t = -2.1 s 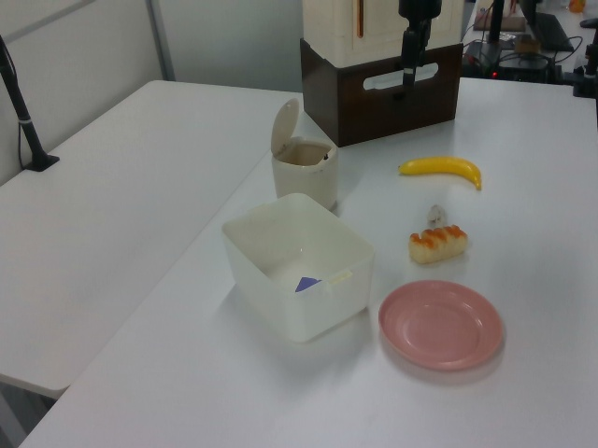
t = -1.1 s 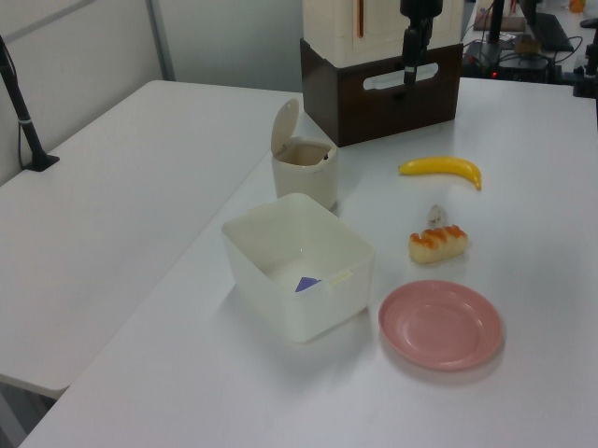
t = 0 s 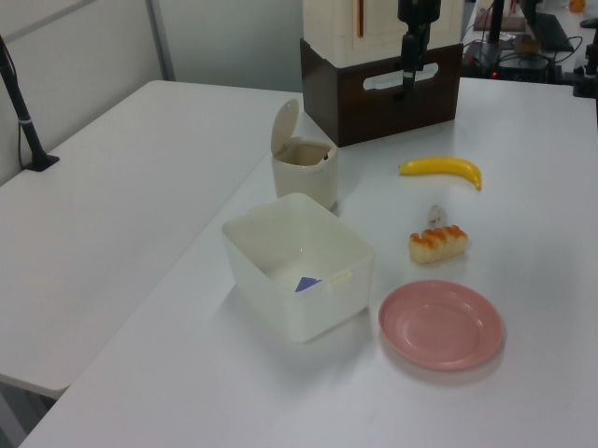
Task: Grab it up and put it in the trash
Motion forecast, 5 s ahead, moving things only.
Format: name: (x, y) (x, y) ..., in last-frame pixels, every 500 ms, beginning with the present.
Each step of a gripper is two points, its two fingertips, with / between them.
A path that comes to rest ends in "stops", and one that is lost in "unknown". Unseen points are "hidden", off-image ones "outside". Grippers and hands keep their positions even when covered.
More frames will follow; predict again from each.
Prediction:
gripper: (417, 71)/(408, 88) (420, 77)/(411, 94) (439, 108)/(432, 127) (449, 142)/(444, 161) (457, 165)/(454, 185) (448, 187)/(445, 208) (448, 197)/(446, 219) (444, 201)/(443, 223) (443, 210)/(442, 229) (441, 214)/(440, 224) (440, 214)/(439, 223)

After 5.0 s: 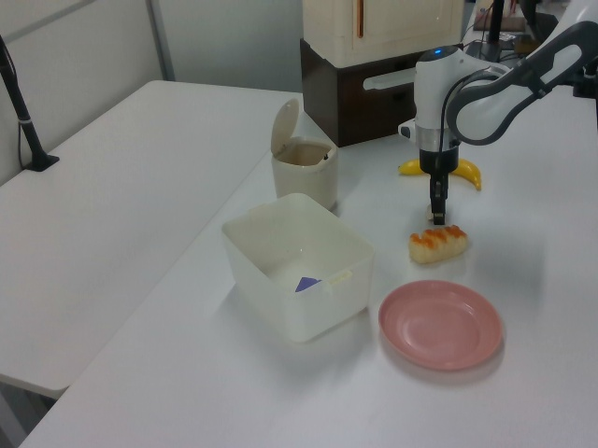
crumpled white paper ball: (435, 214) (424, 201) (398, 165) (366, 137) (336, 124) (317, 136) (311, 146) hidden hidden hidden hidden
gripper: (440, 214)/(439, 223) (433, 208)/(432, 217) (402, 167)/(400, 176) (370, 134)/(367, 142) (341, 128)/(337, 136) (320, 132)/(317, 140) (316, 148)/(312, 156) (320, 135)/(311, 156) (351, 101)/(340, 120) (403, 66)/(391, 82) (421, 61)/(409, 78)

